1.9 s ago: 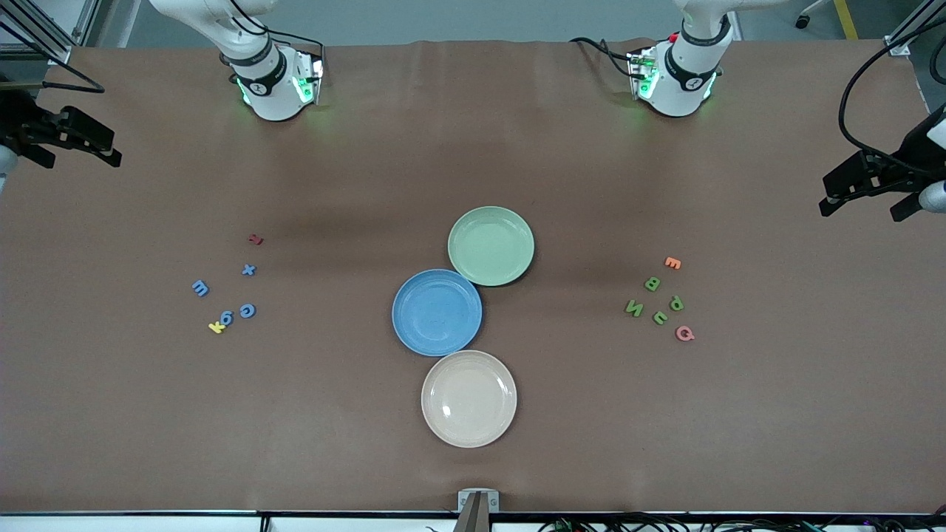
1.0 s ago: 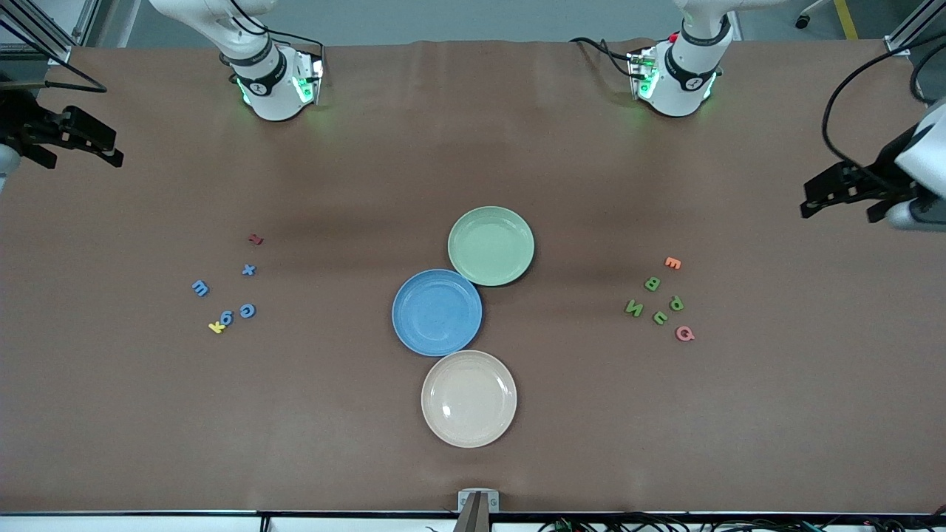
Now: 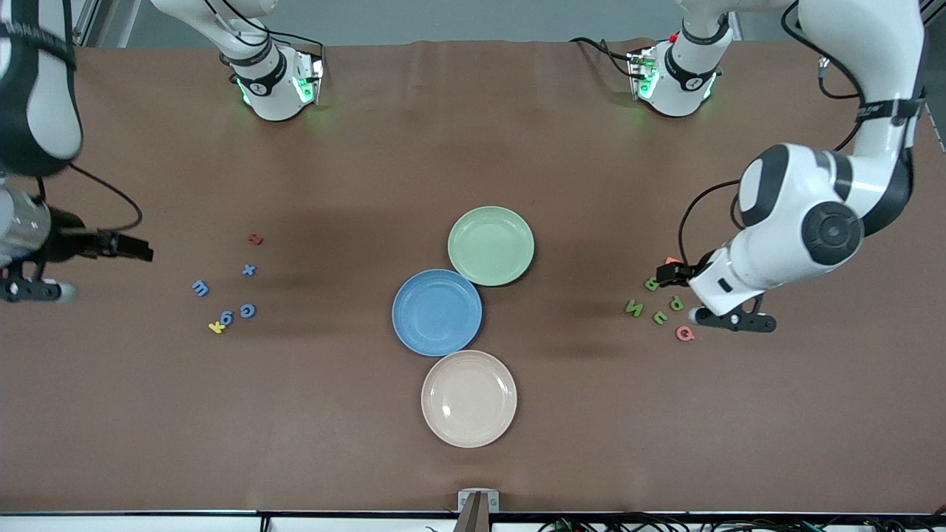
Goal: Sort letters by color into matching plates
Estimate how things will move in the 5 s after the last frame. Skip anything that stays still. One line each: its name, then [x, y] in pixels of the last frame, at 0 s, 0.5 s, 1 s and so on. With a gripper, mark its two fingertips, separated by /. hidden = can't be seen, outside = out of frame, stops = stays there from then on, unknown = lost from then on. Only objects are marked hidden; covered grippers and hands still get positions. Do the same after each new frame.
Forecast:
robot's left gripper: [662, 284]/[708, 290] [635, 295]/[677, 303] [628, 299]/[667, 309] [619, 301]/[650, 309] [620, 303]/[643, 310] [623, 305]/[640, 310] [625, 308]/[639, 311] [613, 291]/[627, 294] [555, 252]/[569, 253] [508, 233]/[522, 233] [483, 226]/[496, 227]
robot's right gripper: [101, 254]/[151, 256] [137, 294]/[182, 296] [173, 297]/[207, 298] [195, 302]/[221, 303] [207, 309]/[232, 310] [211, 311]/[235, 312] stops

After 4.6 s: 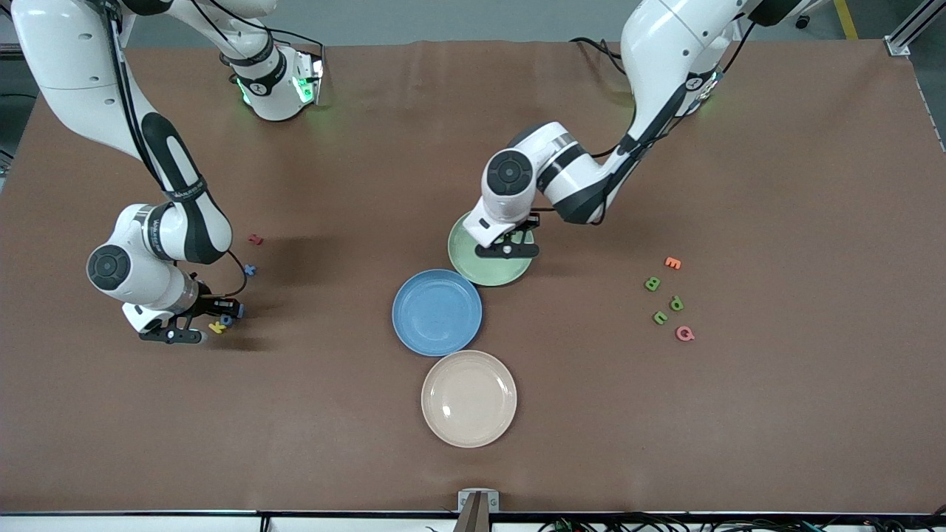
blue lowercase g: [226, 318] [226, 318] [226, 318] [226, 318] [226, 318] [223, 315] hidden hidden hidden [417, 300] [417, 303]
robot's left gripper: [499, 231]/[512, 231] [478, 225]/[491, 225] [471, 228]/[492, 228] [481, 245]/[515, 244] [539, 267]/[574, 266] [593, 283]/[628, 283] [627, 292]/[662, 293] [636, 285]/[670, 287] [640, 281]/[666, 282] [645, 283]/[658, 284] [646, 285]/[656, 286]
robot's right gripper: [214, 312]/[235, 313] [217, 313]/[235, 314] [216, 314]/[234, 315] [218, 315]/[233, 315] [220, 315]/[231, 315] [219, 312]/[229, 313] [250, 307]/[261, 309] [359, 288]/[368, 293] [414, 280]/[422, 286] [416, 290]/[424, 296] [407, 284]/[431, 303]

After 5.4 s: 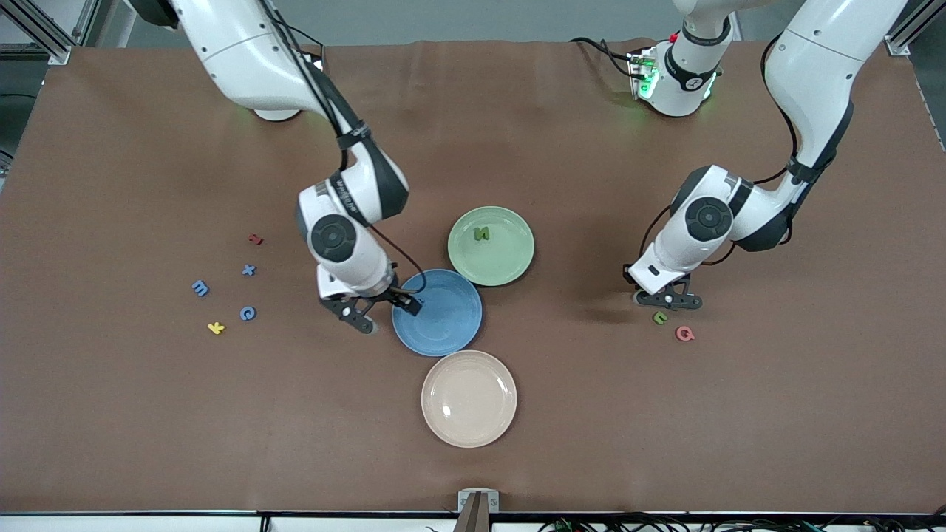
robot's left gripper: [638, 286]/[648, 287] [588, 267]/[599, 267] [520, 236]/[530, 235] [495, 221]/[505, 221] [491, 224]/[501, 224] [487, 231]/[513, 229] [530, 265]/[558, 263] [588, 293]/[617, 290] [640, 305]/[670, 303] [646, 313]/[673, 311] [645, 318]/[671, 316]
robot's right gripper: [380, 288]/[412, 308] [286, 302]/[324, 313] [216, 316]/[257, 320] [223, 317]/[261, 318] [236, 316]/[266, 317] [240, 318]/[260, 318] [242, 317]/[256, 318] [247, 309]/[261, 311] [332, 297]/[345, 302] [403, 285]/[415, 292] [427, 285]/[440, 293]

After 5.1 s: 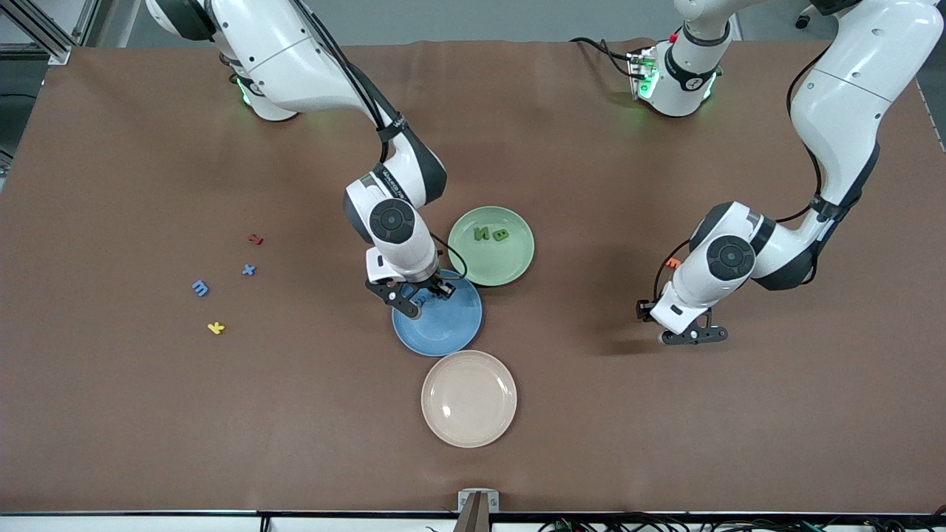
robot's left gripper: [646, 319]/[672, 317] [648, 320]/[671, 318] [652, 321]/[664, 320] [645, 319]/[657, 318] [581, 282]/[593, 281] [506, 246]/[519, 244] [485, 245]/[497, 243] [478, 253]/[495, 249] [484, 277]/[521, 266] [545, 282]/[584, 274] [616, 293]/[655, 285]
robot's right gripper: [426, 284]/[441, 294] [419, 280]/[450, 300] [408, 283]/[439, 303] [344, 283]/[380, 299] [267, 272]/[305, 282] [225, 276]/[263, 281] [219, 278]/[251, 281] [226, 274]/[256, 276] [235, 276]/[247, 277] [241, 276]/[244, 276] [228, 270]/[254, 273]

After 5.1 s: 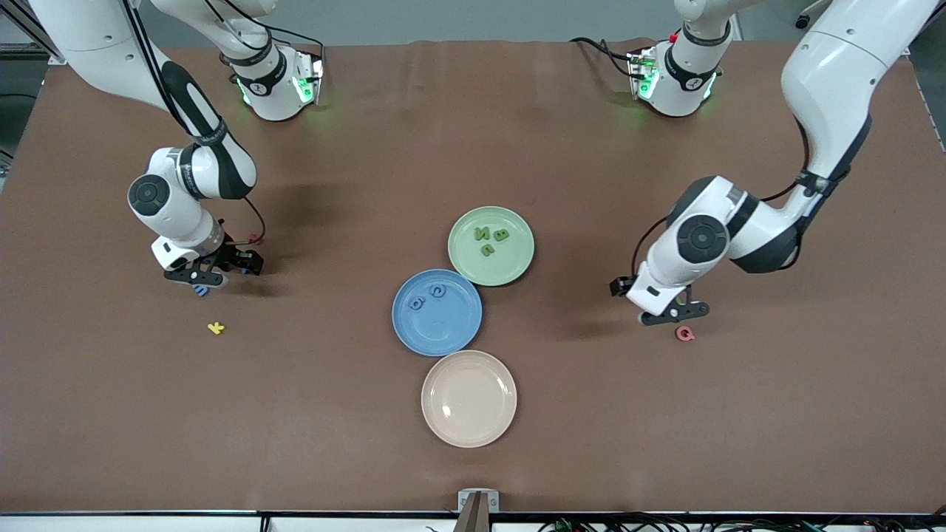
robot's left gripper: [622, 293]/[662, 286] [656, 293]/[695, 288] [662, 300]/[698, 297] [663, 303]/[691, 301] [670, 305]/[684, 304] [670, 306]/[685, 305] [671, 308]/[683, 307] [669, 309]/[680, 308] [629, 283]/[641, 282] [544, 245]/[556, 243] [512, 239]/[524, 237]
robot's right gripper: [227, 269]/[256, 272] [235, 269]/[253, 271] [239, 269]/[253, 271] [307, 278]/[321, 282] [407, 288]/[419, 294] [436, 301]/[449, 310] [412, 294]/[443, 316] [347, 286]/[384, 304] [263, 273]/[303, 282] [178, 286]/[217, 285] [173, 294]/[211, 291]

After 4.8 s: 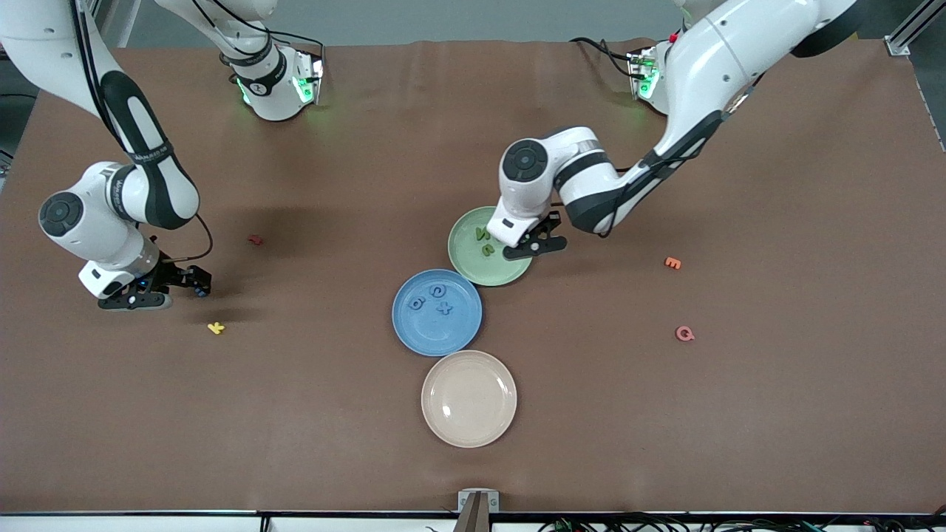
robot's left gripper: [522, 239]/[533, 237] [506, 245]/[517, 243] [499, 256]/[510, 254] [491, 263]/[517, 257] [491, 276]/[528, 267] [502, 289]/[540, 281] [552, 296]/[593, 293] [626, 292]/[667, 291] [710, 284]/[756, 281] [800, 240]/[853, 237] [826, 222]/[884, 220]
robot's right gripper: [168, 293]/[207, 290] [178, 296]/[215, 289] [179, 298]/[215, 283] [184, 297]/[215, 283] [192, 296]/[205, 290] [213, 294]/[226, 289] [319, 290]/[333, 289] [407, 284]/[420, 289] [449, 289]/[462, 295] [451, 294]/[465, 301] [439, 289]/[474, 306]

